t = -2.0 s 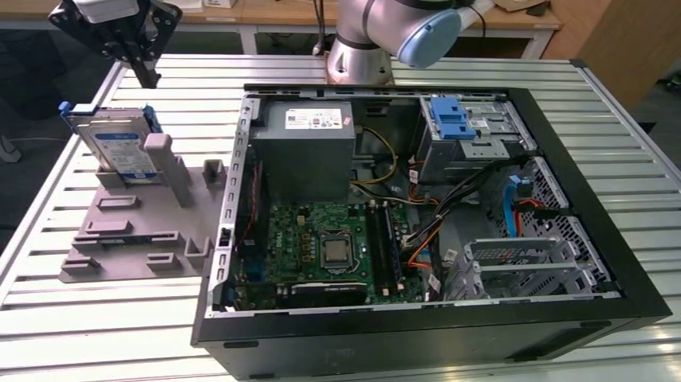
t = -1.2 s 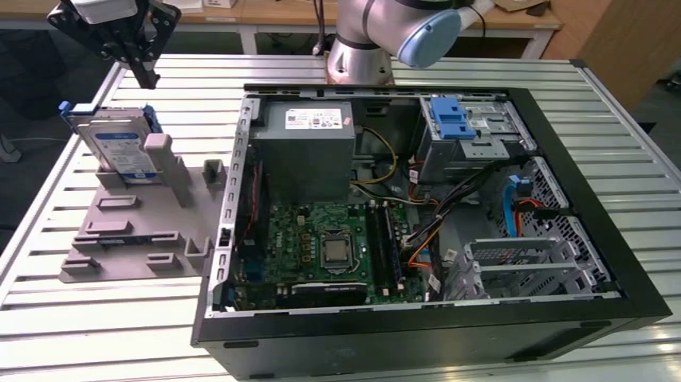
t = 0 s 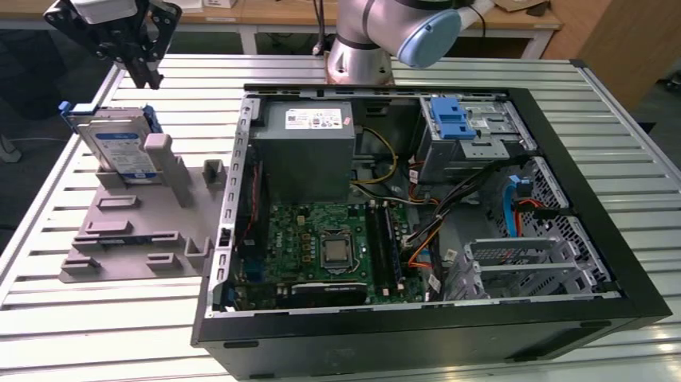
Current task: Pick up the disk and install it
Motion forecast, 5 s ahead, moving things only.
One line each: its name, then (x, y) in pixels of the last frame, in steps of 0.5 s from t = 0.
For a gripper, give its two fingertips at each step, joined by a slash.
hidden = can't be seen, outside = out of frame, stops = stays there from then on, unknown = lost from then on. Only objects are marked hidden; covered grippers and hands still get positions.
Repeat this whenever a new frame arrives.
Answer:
black two-finger gripper: (143, 87)/(154, 88) (141, 87)/(156, 88) (139, 87)/(157, 88) (137, 87)/(154, 88) (136, 87)/(149, 88) (134, 87)/(145, 88) (133, 87)/(140, 88) (128, 88)/(135, 88) (122, 88)/(130, 88) (119, 88)/(126, 88) (115, 89)/(122, 89)

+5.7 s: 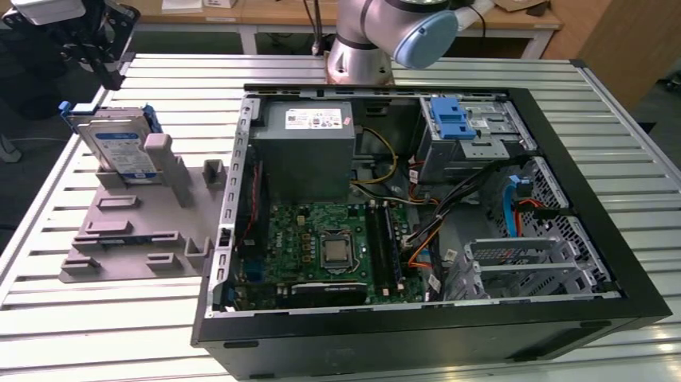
black two-finger gripper: (110, 89)/(117, 89) (105, 89)/(112, 89) (100, 89)/(108, 89) (95, 89)/(103, 89) (88, 89)/(95, 89) (81, 90)/(89, 90) (74, 90)/(81, 90) (68, 90)/(75, 90) stops

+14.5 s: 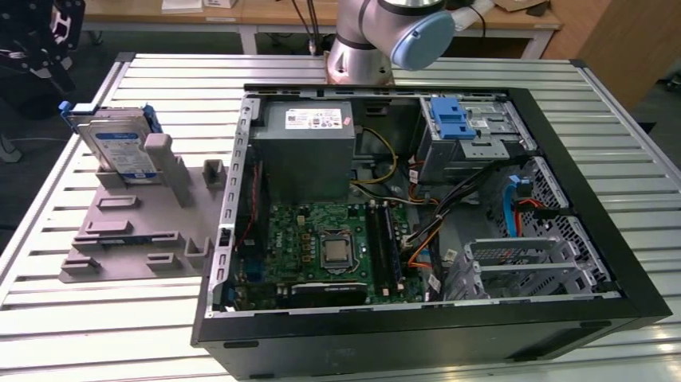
black two-finger gripper: (66, 93)/(72, 90) (67, 93)/(72, 90) (67, 93)/(72, 90) (67, 93)/(72, 90) (68, 93)/(72, 90) (68, 93)/(72, 89) (68, 93)/(73, 89) (69, 93)/(73, 89) (70, 93)/(74, 89) (69, 95)/(76, 86) (65, 101)/(80, 79)

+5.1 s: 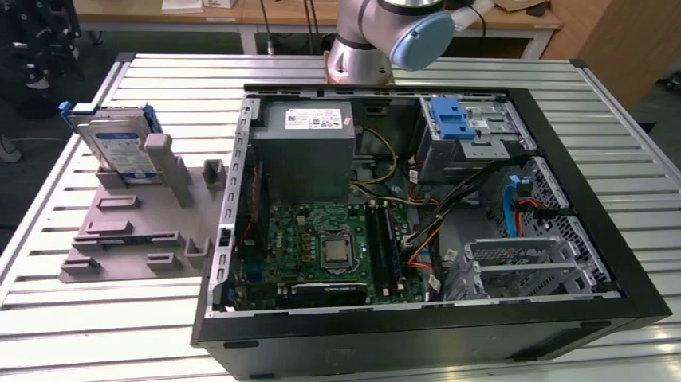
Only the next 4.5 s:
black two-finger gripper: (64, 102)/(81, 77) (65, 106)/(82, 80) (66, 110)/(84, 83) (68, 112)/(85, 84) stops

